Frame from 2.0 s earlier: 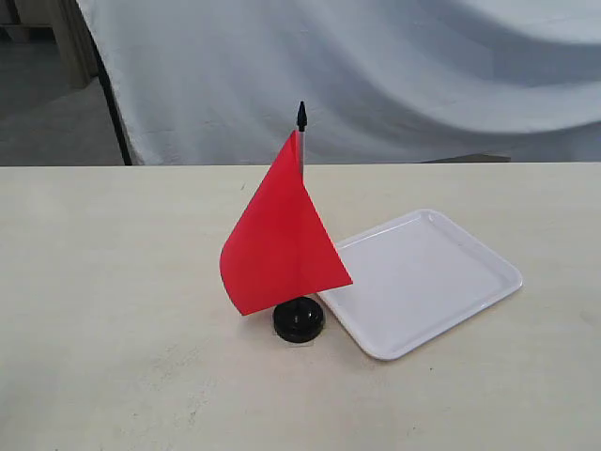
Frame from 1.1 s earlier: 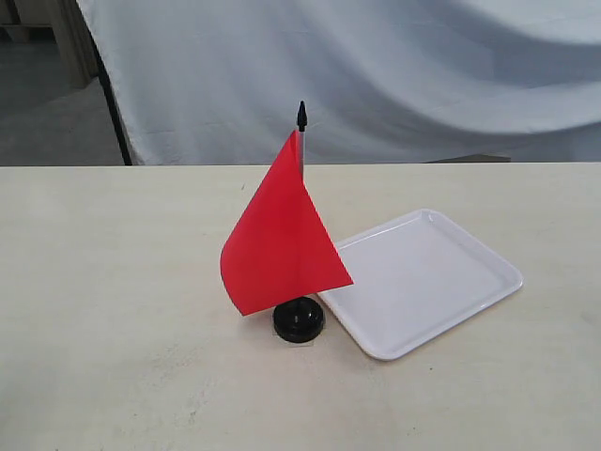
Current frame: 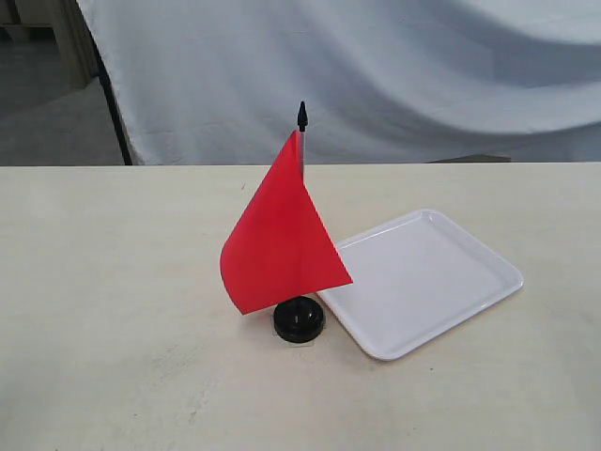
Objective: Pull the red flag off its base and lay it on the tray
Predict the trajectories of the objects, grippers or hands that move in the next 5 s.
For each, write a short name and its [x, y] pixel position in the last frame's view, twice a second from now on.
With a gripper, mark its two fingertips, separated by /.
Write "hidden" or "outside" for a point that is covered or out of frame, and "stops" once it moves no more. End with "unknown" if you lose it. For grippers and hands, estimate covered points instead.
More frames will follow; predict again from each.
red flag on a pole: [284, 235] [284, 235] [284, 235] [283, 235] [279, 234] [286, 208] [311, 148] [389, 143] [415, 223] [402, 234] [403, 242]
robot's right gripper: outside [392, 270]/[392, 270] [346, 310]/[364, 282] [307, 303]/[339, 251] [250, 301]/[287, 244] [271, 274]/[275, 267] [268, 240]/[269, 239] [379, 174]/[380, 175] [374, 257]/[375, 259] [373, 236]/[374, 237] [398, 271]/[399, 273]

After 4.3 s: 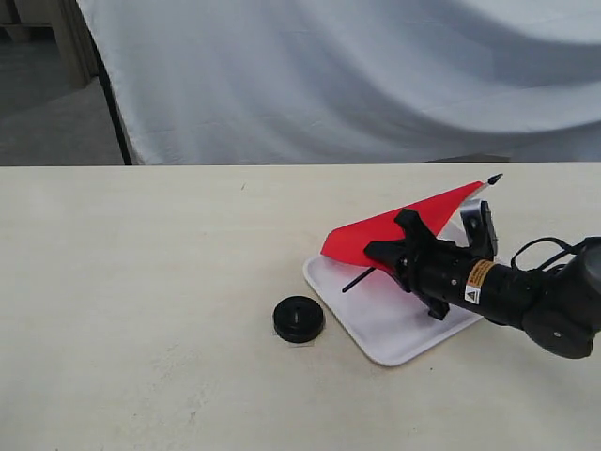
red flag on a pole: [402, 230] [403, 239] [403, 248] [404, 256] stops
robot's right gripper: [370, 248]/[371, 250] [390, 254]/[391, 255] [399, 269]/[401, 271] [380, 254]/[412, 292] [379, 233]/[393, 235] [457, 262]/[457, 262] outside outside outside outside outside

